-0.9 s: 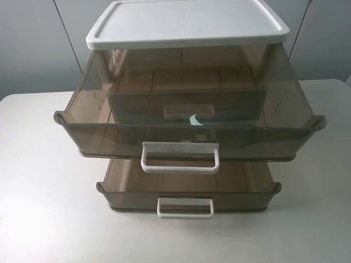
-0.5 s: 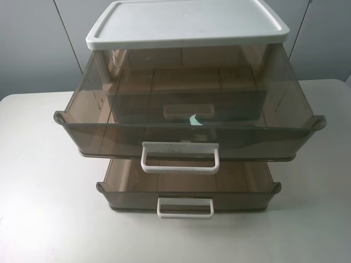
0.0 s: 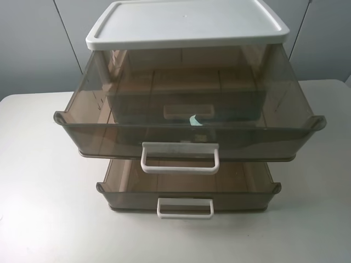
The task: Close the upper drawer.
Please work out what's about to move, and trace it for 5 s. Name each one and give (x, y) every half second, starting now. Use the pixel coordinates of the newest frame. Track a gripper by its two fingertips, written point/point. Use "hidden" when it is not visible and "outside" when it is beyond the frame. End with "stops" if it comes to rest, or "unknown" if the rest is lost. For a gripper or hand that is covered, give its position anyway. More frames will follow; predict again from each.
translucent brown drawer with white handle: (189, 103) (189, 103) (189, 103) (189, 103) (189, 102) (190, 101) (189, 86) (188, 61) (187, 56) stops
black robot gripper: outside (277, 55)/(281, 62) outside outside outside outside outside (186, 169)/(190, 170) (187, 151)/(191, 152) (194, 162)/(199, 163) outside

